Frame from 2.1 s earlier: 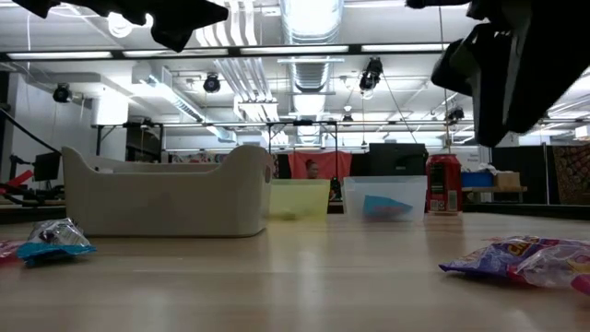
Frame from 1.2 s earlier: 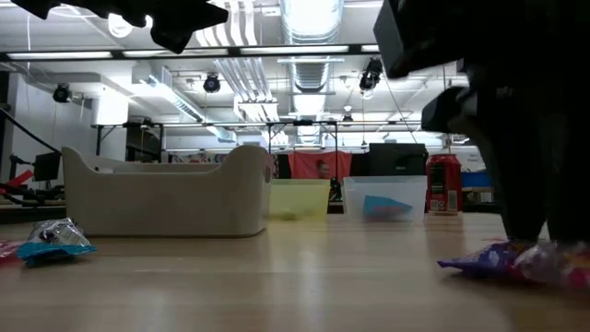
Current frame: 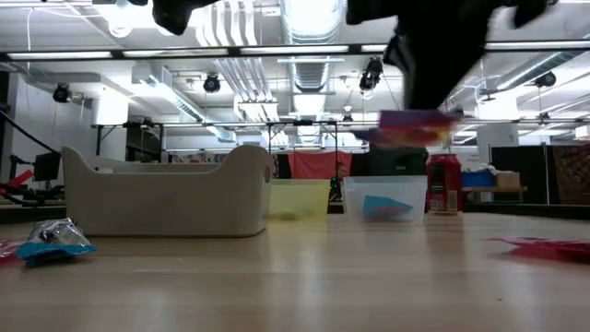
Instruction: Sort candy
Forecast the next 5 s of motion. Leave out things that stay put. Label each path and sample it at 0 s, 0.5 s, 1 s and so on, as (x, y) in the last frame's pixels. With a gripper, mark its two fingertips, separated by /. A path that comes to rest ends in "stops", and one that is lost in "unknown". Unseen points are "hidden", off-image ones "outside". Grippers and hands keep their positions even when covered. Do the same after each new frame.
purple candy packet: (407, 130) (371, 159) (385, 210) stops
blue and silver candy packet: (55, 243) (55, 243) (55, 243) (55, 243) (55, 243) (55, 243) (56, 244) (56, 246) (57, 248) (52, 229) (89, 121)
robot's left gripper: outside outside outside (198, 19)/outside (134, 55)/(99, 28) (97, 104)/(43, 87) (79, 190)/(18, 196) (86, 206)/(36, 215) (60, 242)/(29, 249) (45, 217)/(45, 217) (93, 78)/(92, 78)
robot's right gripper: (413, 141)/(413, 141) (362, 133)/(362, 133) (371, 172)/(371, 172) (361, 159)/(361, 159) (335, 105)/(335, 105) (332, 77)/(332, 77) (336, 68)/(336, 68) (340, 59)/(340, 59) (340, 59)/(340, 59) (341, 55)/(341, 55) (344, 51)/(344, 51)

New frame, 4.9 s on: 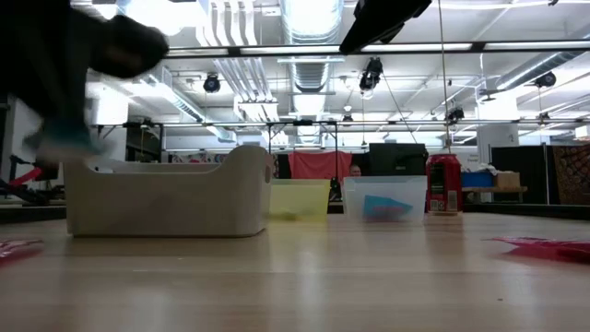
blue and silver candy packet: (63, 143) (196, 31) hidden hidden hidden hidden hidden hidden hidden hidden hidden
robot's left gripper: (69, 135)/(69, 135) (204, 20)/(204, 20) (242, 108)/(242, 108) (243, 160)/(243, 160) (239, 160)/(239, 160) (230, 86)/(226, 79) outside outside outside outside outside
robot's right gripper: (344, 52)/(344, 52) (345, 50)/(345, 50) (345, 51)/(345, 51) (348, 62)/(348, 62) stops

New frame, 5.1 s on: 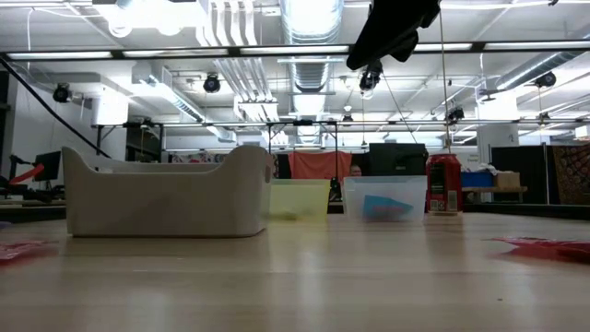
purple candy packet: (3, 225) (3, 184) (28, 88) hidden hidden hidden hidden hidden hidden hidden hidden
robot's right gripper: (351, 66)/(351, 66) (351, 66)/(351, 66) (350, 47)/(350, 47) (278, 34)/(278, 34) (251, 12)/(251, 12) (214, 35)/(214, 35) (221, 18)/(221, 19) (221, 19)/(221, 20) (221, 20)/(221, 20) (222, 19)/(222, 19) outside

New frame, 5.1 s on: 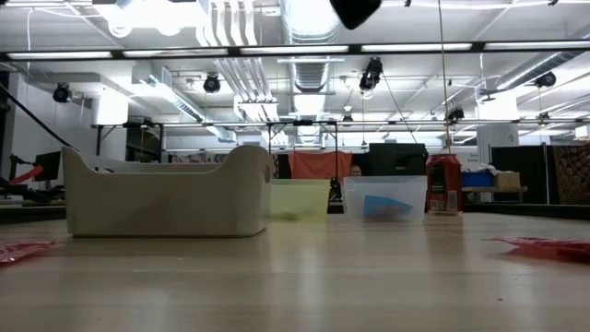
purple candy packet: hidden (262, 8) (319, 67) (343, 87) (357, 108) (371, 132) (378, 161) (382, 194) (383, 207) stops
robot's left gripper: outside (259, 1)/(259, 1) (317, 69)/(317, 69) (332, 88)/(332, 88) (340, 93)/(340, 93) (357, 121)/(357, 121) (356, 150)/(356, 150) (354, 153)/(356, 153) (349, 117)/(354, 115) (291, 58)/(292, 53) (222, 47)/(220, 39)
robot's right gripper: outside (375, 1)/(375, 1) (391, 5)/(391, 5) outside outside outside (375, 2)/(375, 2) (375, 2)/(375, 3) (374, 12)/(373, 12) (375, 52)/(375, 52) (481, 153)/(481, 154)

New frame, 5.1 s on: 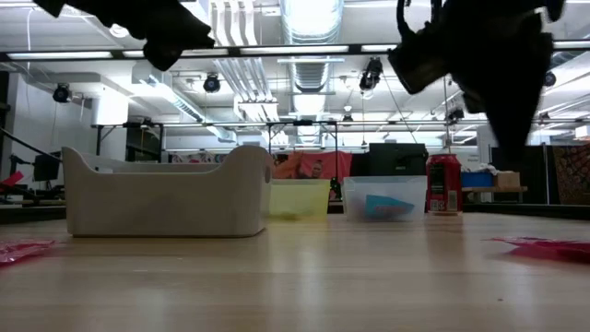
pink candy packet: (549, 248) (549, 248) (548, 246) (547, 243) (546, 240) (426, 168) (276, 78) (244, 74) (200, 134) (171, 170) (170, 170)
robot's left gripper: (213, 44)/(210, 35) (184, 33)/(177, 22) (184, 31)/(177, 20) (185, 29)/(178, 18) (185, 31)/(178, 20) (187, 26)/(180, 15) (187, 14)/(181, 1) (187, 12)/outside (187, 11)/outside (187, 11)/outside (171, 43)/(164, 26)
robot's right gripper: (511, 161)/(511, 161) outside outside outside outside (474, 164)/(474, 164) (262, 74)/(262, 74) (242, 77)/(244, 78) (243, 82)/(248, 84) (243, 81)/(248, 84) (313, 66)/(314, 69)

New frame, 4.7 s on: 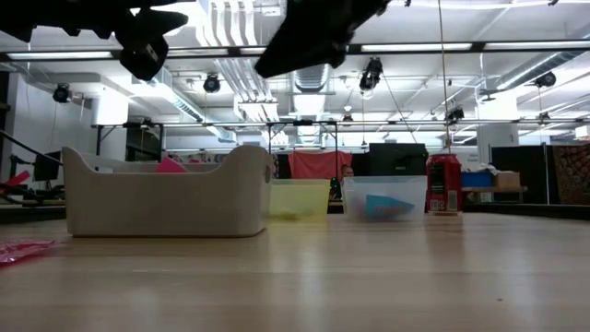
pink candy packet: (171, 170) (169, 170) (168, 171) (166, 171) (165, 172) (165, 172) (164, 172) (163, 172) stops
pink candy packet: (19, 251) (19, 251) (19, 251) (19, 251) (20, 250) (39, 225) (85, 164) (131, 103) hidden hidden hidden
robot's left gripper: (184, 16)/(176, 1) (117, 68)/(113, 50) outside outside outside outside outside (97, 87)/(94, 81) (209, 127)/(205, 127) (220, 149)/(207, 151) (225, 130)/(214, 128)
robot's right gripper: (256, 72)/(260, 75) (348, 55)/(348, 59) (378, 22)/(374, 27) (412, 16)/(405, 21) (417, 17)/(409, 22) (417, 17)/(409, 23) (418, 20)/(409, 25) (449, 31)/(440, 36) (461, 20)/(452, 26) (467, 50)/(459, 54) (462, 57)/(453, 60)

